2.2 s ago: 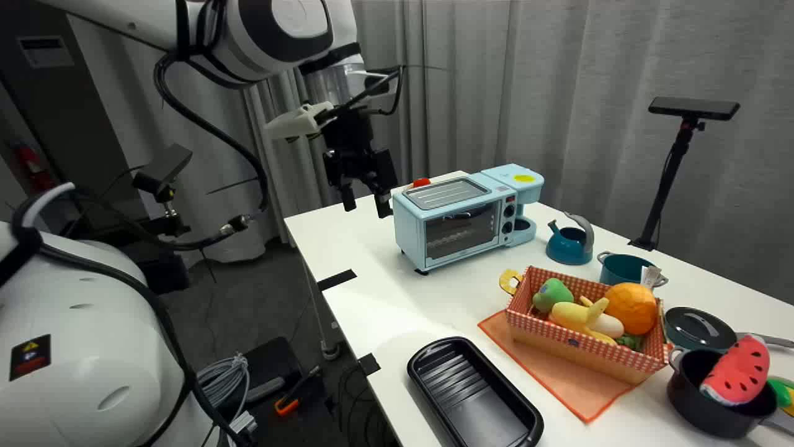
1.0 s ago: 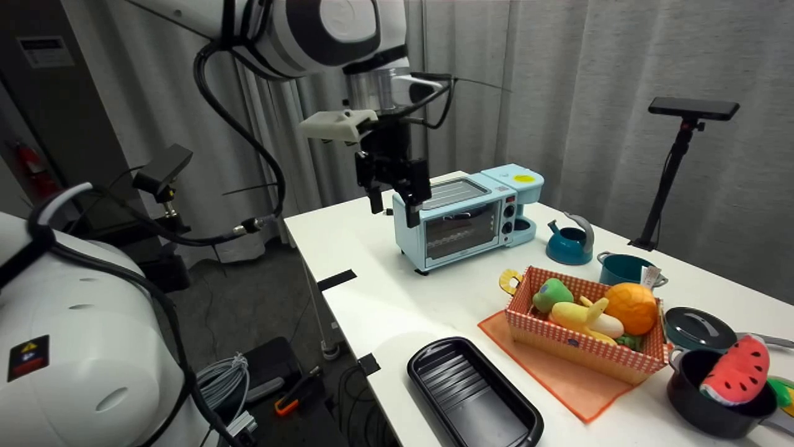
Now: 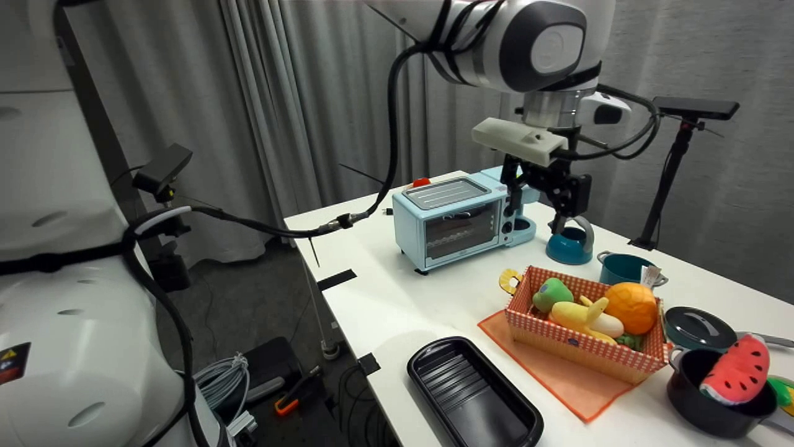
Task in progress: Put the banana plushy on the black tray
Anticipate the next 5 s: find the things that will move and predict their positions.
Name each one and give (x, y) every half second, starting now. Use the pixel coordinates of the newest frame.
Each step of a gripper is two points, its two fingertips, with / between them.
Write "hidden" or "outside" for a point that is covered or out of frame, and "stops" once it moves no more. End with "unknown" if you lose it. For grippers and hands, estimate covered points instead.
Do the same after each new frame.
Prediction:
gripper: (557, 232)/(517, 211) (603, 235)/(562, 214) (626, 239)/(585, 218) (627, 252)/(590, 229) (627, 250)/(592, 227) (626, 250)/(592, 227) (658, 225)/(617, 202) (662, 239)/(621, 214) (646, 270)/(609, 244) (640, 294)/(605, 267) (642, 299)/(607, 271)

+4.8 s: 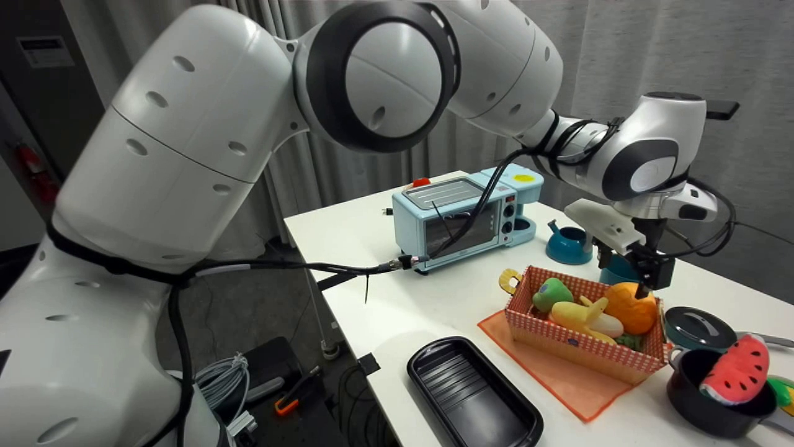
gripper: (641, 298)/(606, 270) (646, 296)/(609, 270) (648, 293)/(609, 269) (648, 293)/(610, 269) (675, 273)/(631, 249) (698, 265)/(648, 240) (711, 269)/(657, 246) (724, 274)/(667, 252) (716, 279)/(660, 256) (681, 273)/(630, 250) (618, 295)/(578, 269)

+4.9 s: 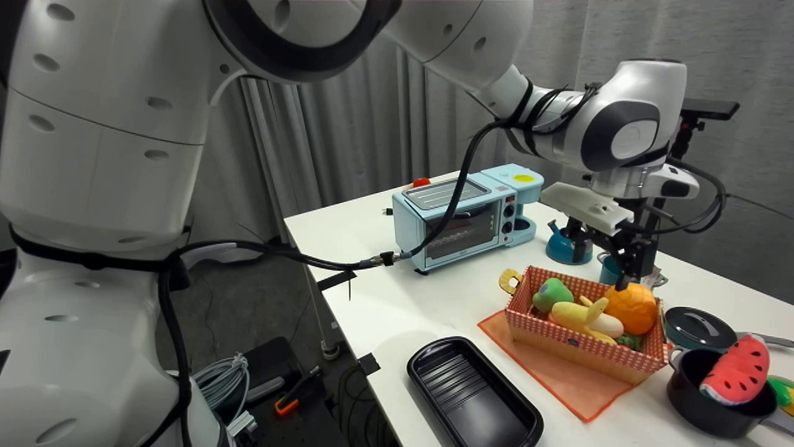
yellow banana plushy: (586, 322) (586, 322) (588, 318) (590, 314) (592, 310) (557, 323) (527, 340) (513, 362) (505, 377) (500, 397) (500, 405)
gripper: (621, 289)/(581, 263) (607, 328)/(571, 301) (601, 340)/(573, 318) (593, 332)/(585, 325) (594, 323)/(591, 320) (563, 320)/(560, 317) (524, 352)/(521, 348) (513, 370)/(510, 366) (509, 377)/(499, 364) (522, 387)/(492, 351) (530, 378)/(495, 338)

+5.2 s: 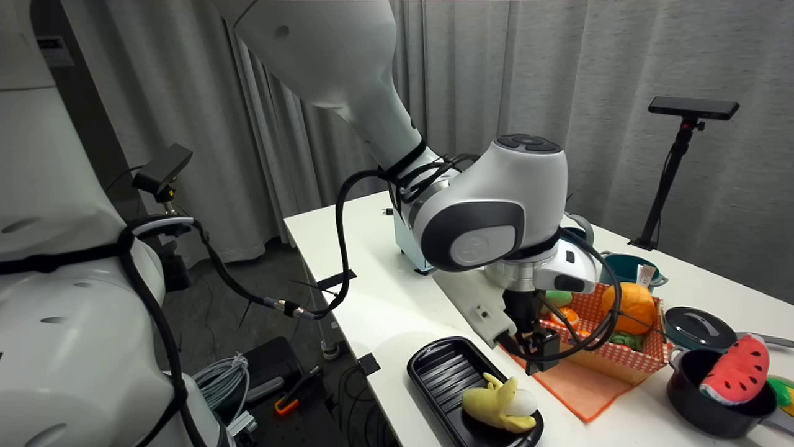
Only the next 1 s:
gripper: (531, 370)/(496, 331) (532, 351)/(495, 312) (534, 343)/(497, 304)

